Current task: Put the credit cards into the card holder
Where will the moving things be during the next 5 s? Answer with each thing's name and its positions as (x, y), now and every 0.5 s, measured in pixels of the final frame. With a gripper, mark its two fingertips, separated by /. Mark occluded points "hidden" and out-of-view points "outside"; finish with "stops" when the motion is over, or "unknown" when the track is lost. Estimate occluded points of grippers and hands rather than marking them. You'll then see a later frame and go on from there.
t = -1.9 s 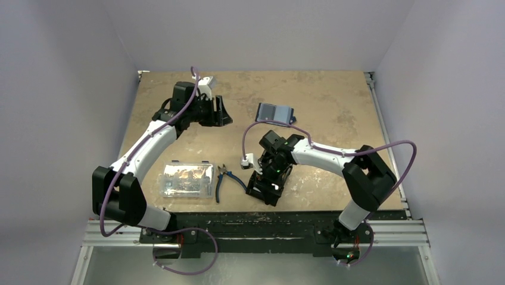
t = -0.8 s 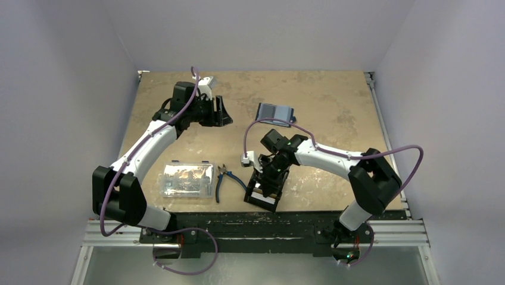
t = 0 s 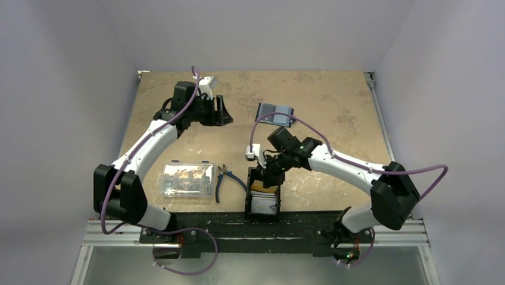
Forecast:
orange credit card: (264, 187) (279, 141) (279, 103) (279, 103) (279, 104) (278, 107) (277, 110) stops
robot's left gripper: (221, 119)/(232, 120) (224, 120)/(234, 120) (252, 109)/(259, 107) (266, 104)/(270, 103) (265, 111)/(267, 110) stops
robot's right gripper: (264, 186)/(264, 185) (279, 138)/(279, 138) (283, 101)/(283, 101) (283, 98)/(283, 98) (283, 102)/(283, 102) (282, 108)/(282, 108) (279, 110)/(279, 110) stops

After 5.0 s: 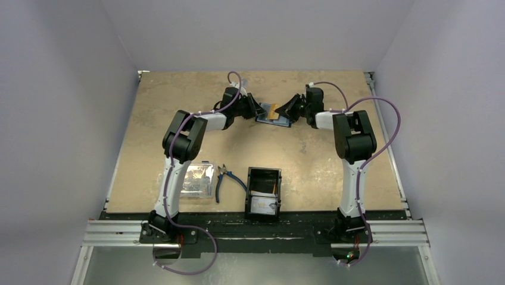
blue card holder: (275, 115) (275, 115) (275, 115) (281, 116) (288, 117) (296, 118) (301, 118) stops
orange credit card: (273, 112) (273, 113) (272, 113) (280, 114) (287, 116) (296, 117) (300, 117) stops
robot's left gripper: (264, 112)/(265, 111) (264, 112)/(265, 111) (264, 112)/(265, 112) (260, 112)/(263, 110) (262, 114)/(266, 112) (270, 117)/(274, 116) (287, 115)/(288, 115) (290, 124)/(291, 124) stops
robot's right gripper: (276, 111)/(276, 111) (276, 113)/(276, 113) (274, 111)/(276, 113) (276, 111)/(282, 115) (280, 111)/(290, 115) (287, 111)/(297, 115) (293, 111)/(303, 115) (296, 111)/(306, 115) (301, 111)/(311, 116) (307, 116)/(309, 117) (307, 117)/(308, 117)

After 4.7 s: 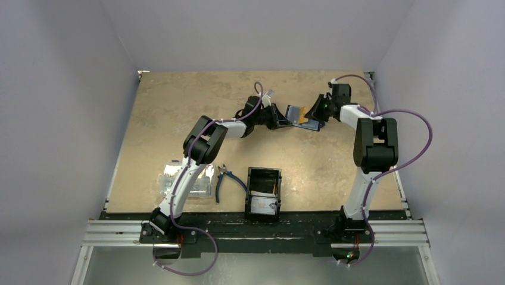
orange credit card: (304, 115) (303, 115) (302, 115) (301, 115) (303, 115) (304, 115) (301, 115) (298, 115) (296, 114) stops
robot's left gripper: (290, 124)/(291, 124) (290, 124)/(291, 124) (290, 124)/(290, 124) (290, 124)/(290, 124) (290, 124)/(290, 124) (290, 124)/(290, 124) (290, 124)/(291, 124) (290, 124)/(290, 123) (279, 116)/(281, 115) stops
robot's right gripper: (307, 116)/(308, 116) (305, 118)/(306, 118) (303, 117)/(303, 118) (301, 115)/(306, 118) (304, 114)/(311, 118) (307, 116)/(311, 118) (307, 118)/(307, 119) (301, 116)/(305, 118) (300, 116)/(305, 118) (293, 113)/(302, 115) (295, 111)/(305, 113)

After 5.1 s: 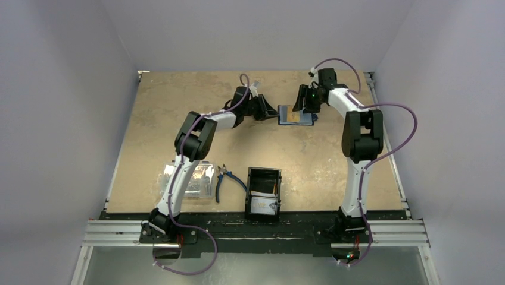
robot's right gripper: (294, 110)/(304, 112) (282, 110)/(290, 112) (288, 108)/(297, 110) (286, 114)/(295, 117) (289, 111)/(297, 114) (290, 112)/(299, 115) (284, 110)/(292, 114) (291, 109)/(300, 112) (284, 108)/(292, 112) (316, 106)/(324, 111) (310, 111)/(314, 118)

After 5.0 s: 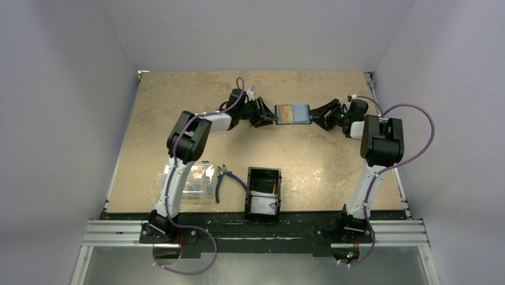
blue card holder: (293, 114) (294, 114) (294, 114) (294, 114) (294, 115) (294, 115) (296, 116) (292, 120) (289, 124) stops
robot's left gripper: (272, 122)/(277, 118) (271, 120)/(277, 116) (270, 113)/(277, 109) (270, 115)/(277, 111) (272, 112)/(280, 107) (274, 114)/(283, 105) (279, 114)/(283, 103) (286, 113)/(289, 102) (288, 118)/(293, 109) stops
robot's right gripper: (311, 111)/(313, 118) (318, 102)/(316, 110) (324, 104)/(322, 112) (329, 92)/(336, 99) (299, 101)/(308, 104) (303, 107)/(311, 108) (304, 106)/(310, 109) (292, 114)/(297, 119) (301, 117)/(310, 120) (297, 128)/(307, 129) (297, 127)/(306, 128)

